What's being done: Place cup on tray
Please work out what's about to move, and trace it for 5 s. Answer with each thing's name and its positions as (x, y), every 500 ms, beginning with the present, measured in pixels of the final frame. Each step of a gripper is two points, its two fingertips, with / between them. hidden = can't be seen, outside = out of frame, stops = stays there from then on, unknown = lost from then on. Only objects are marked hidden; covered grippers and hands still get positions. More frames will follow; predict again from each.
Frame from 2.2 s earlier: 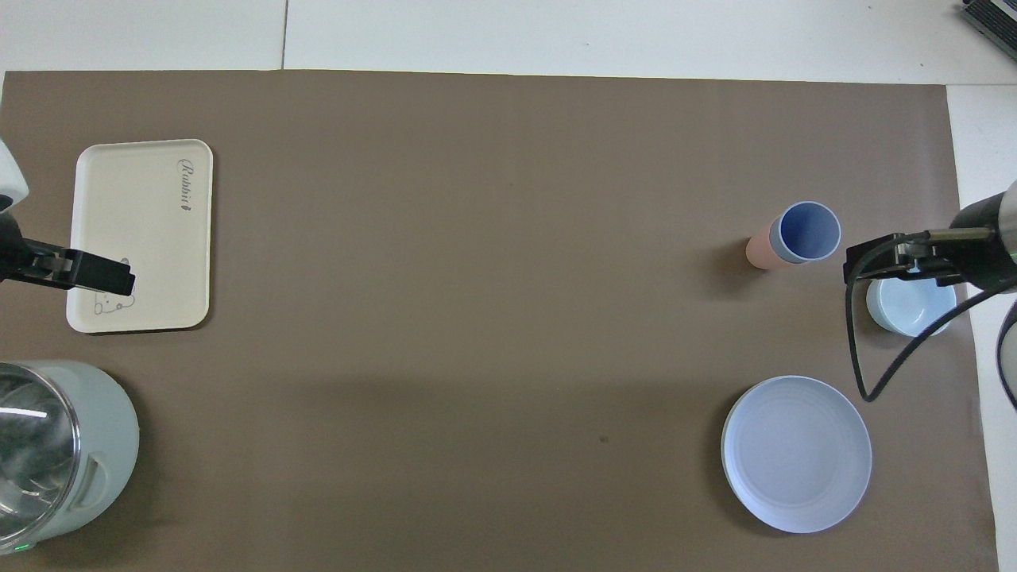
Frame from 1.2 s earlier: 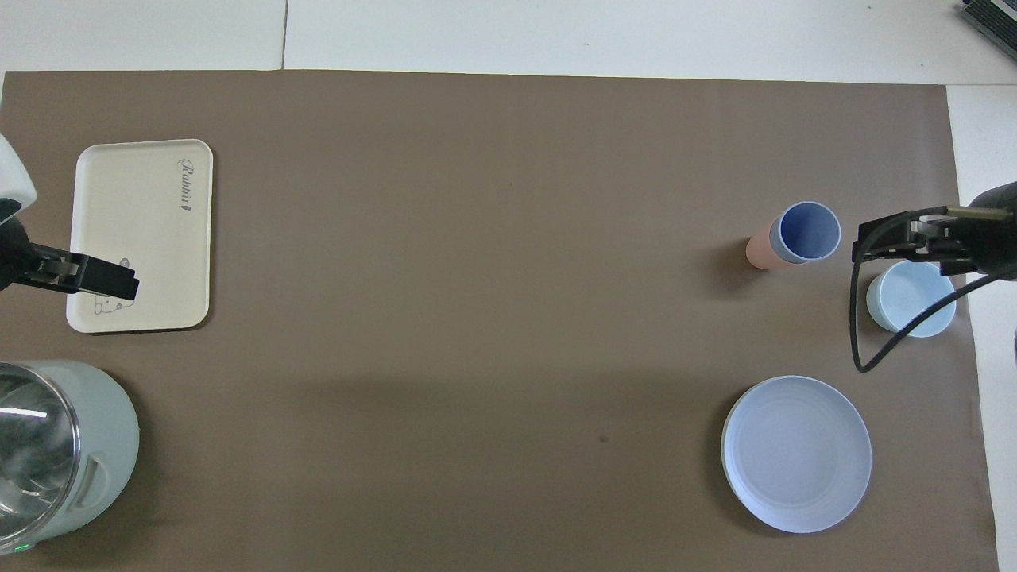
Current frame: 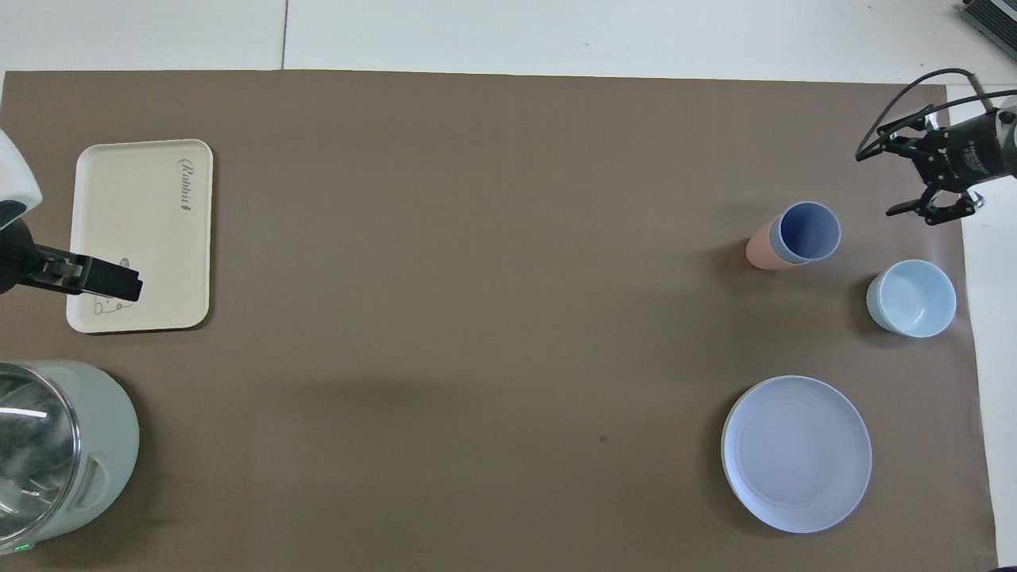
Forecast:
blue cup: (798, 237) (798, 237) (798, 237) (797, 237) (782, 239) (757, 238) (697, 230) (614, 228) (540, 251) (522, 251) (512, 244)
pink cup: (782, 245) (782, 245) (782, 245) (781, 245) (764, 248) (739, 248) (685, 240) (609, 238) (542, 259) (530, 260) (532, 258)
robot's left gripper: (139, 289)/(55, 275) (157, 301)/(76, 286) (160, 304)/(78, 289) (164, 306)/(83, 290) (166, 306)/(85, 290) (173, 304)/(91, 288) (305, 276)/(225, 290) (427, 238)/(359, 282) (489, 240)/(432, 279) (511, 261)/(476, 281) (488, 254)/(484, 256)
robot's right gripper: (873, 216)/(846, 167) (834, 238)/(811, 189) (805, 257)/(786, 209) (786, 268)/(769, 220) (765, 267)/(753, 225) (734, 275)/(719, 231) (665, 267)/(651, 218) (596, 279)/(583, 226) (545, 300)/(531, 246) (534, 303)/(521, 249) (536, 297)/(523, 242)

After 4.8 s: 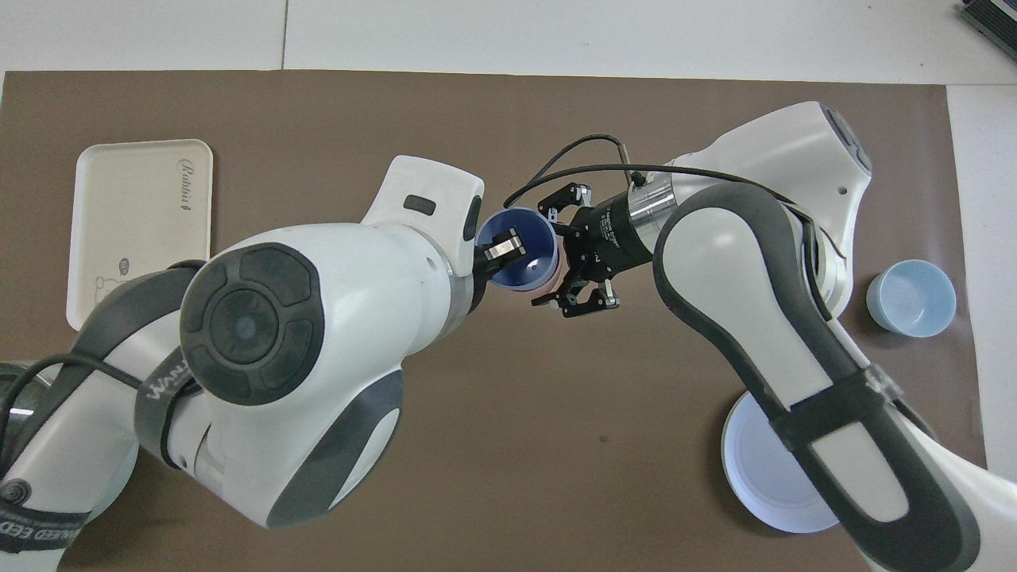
blue cup: (518, 249) (498, 235) (367, 197) (193, 199) (104, 220) (118, 248) (118, 248) (118, 248) hidden (118, 248) (118, 248)
pink cup: (528, 259) (543, 254) (652, 223) (738, 226) (761, 242) (766, 246) (765, 253) stops
robot's left gripper: (494, 260)/(489, 263) (472, 245)/(467, 248) (352, 199)/(347, 202) (161, 199)/(157, 201) (68, 224)/(65, 225) (101, 240)/(83, 243) (97, 221)/(37, 222) (137, 275)/(68, 259) (259, 304)/(187, 295) (202, 281)/(121, 274) (169, 269)/(88, 262)
robot's right gripper: (535, 299)/(523, 244) (552, 287)/(541, 232) (660, 253)/(655, 201) (732, 257)/(730, 207) (747, 271)/(746, 225) (747, 272)/(745, 227) (749, 280)/(748, 235) (766, 284)/(766, 229) (813, 289)/(808, 232) (882, 289)/(856, 234) (880, 311)/(816, 282)

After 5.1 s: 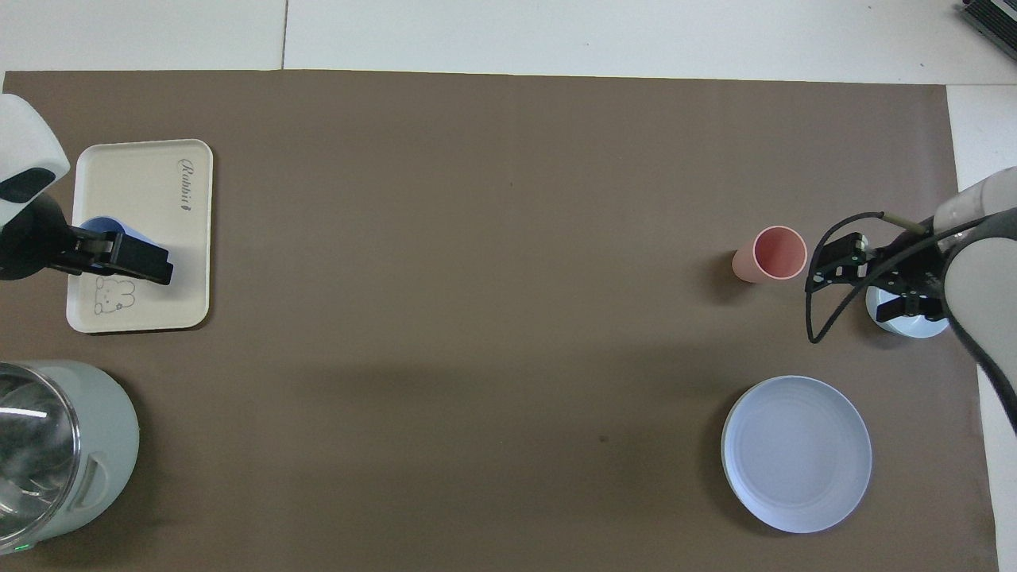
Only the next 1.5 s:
robot's left gripper: (169, 271)/(88, 263) (154, 277)/(69, 268) (150, 289)/(64, 280) (145, 289)/(58, 280)
robot's right gripper: (877, 312)/(811, 285) (887, 296)/(807, 283) (957, 250)/(865, 239) (950, 257)/(859, 249)

